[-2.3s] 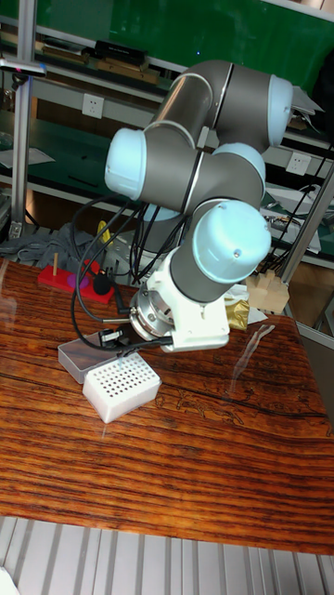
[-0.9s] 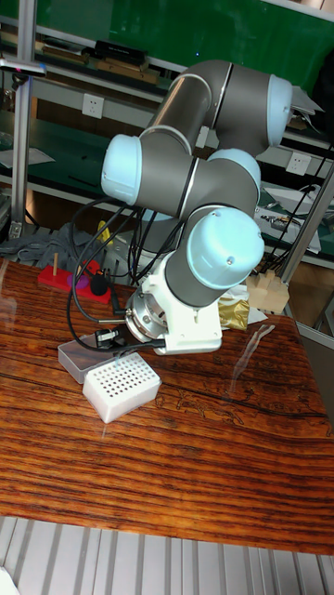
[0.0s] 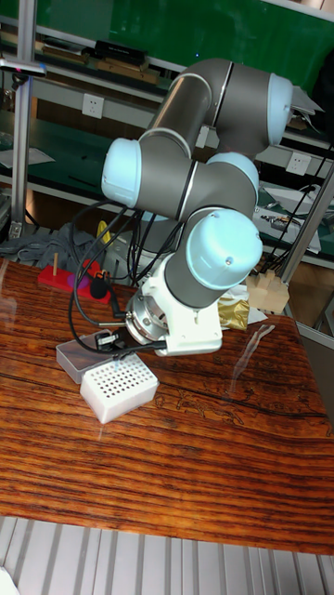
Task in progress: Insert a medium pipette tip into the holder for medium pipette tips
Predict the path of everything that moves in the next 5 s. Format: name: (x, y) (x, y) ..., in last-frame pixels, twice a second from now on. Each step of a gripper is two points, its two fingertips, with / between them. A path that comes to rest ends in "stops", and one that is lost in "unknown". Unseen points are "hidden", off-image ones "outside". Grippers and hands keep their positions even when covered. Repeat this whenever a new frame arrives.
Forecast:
blue pipette tip: (116, 365) (117, 368) (117, 371) (117, 374) (115, 375) (111, 375) hidden hidden hidden (111, 375) (111, 375)
white pipette tip box with clear lid: (108, 377) (109, 378) (109, 379) (110, 381) (108, 382) (104, 383) stops
black two-finger gripper: (115, 360)/(120, 359) (115, 364)/(121, 363) (116, 368)/(121, 366) (116, 373)/(121, 372) (109, 375)/(120, 372) (97, 375)/(118, 369) (102, 377)/(125, 370) (108, 378)/(132, 371) (117, 382)/(142, 374) (132, 387)/(155, 380) (142, 384)/(157, 380)

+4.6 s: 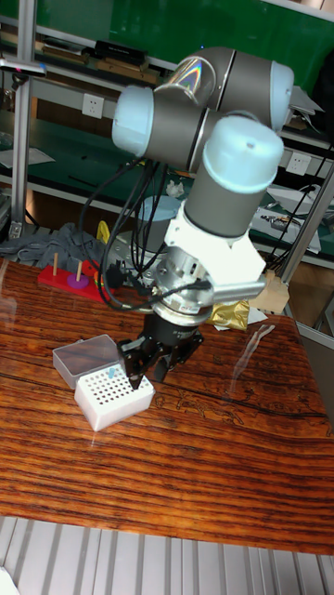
black two-finger gripper: (135, 388)/(158, 381) (144, 383)/(157, 380) (152, 377)/(156, 378) (160, 384)/(164, 384) (170, 391)/(174, 392) (178, 398)/(182, 399) (177, 403)/(181, 403) (176, 407)/(180, 407) (185, 410)/(189, 410) (194, 410)/(199, 411) (194, 408)/(199, 409)

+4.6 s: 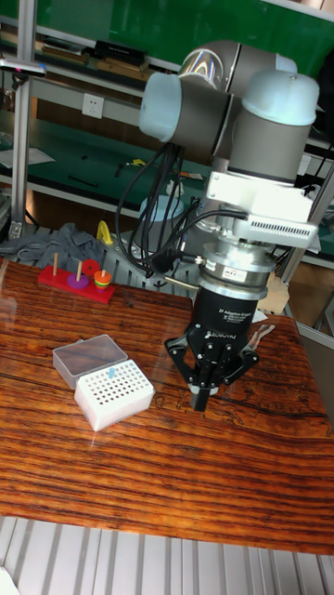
black two-finger gripper: (196, 410)/(201, 411) (194, 407)/(198, 408) (191, 404)/(195, 405) (189, 402)/(193, 403) (189, 402)/(193, 403) (195, 401)/(199, 402) (203, 400)/(207, 401) (207, 393)/(211, 394) (208, 378)/(212, 379) (208, 363)/(212, 364) (196, 360)/(199, 361)

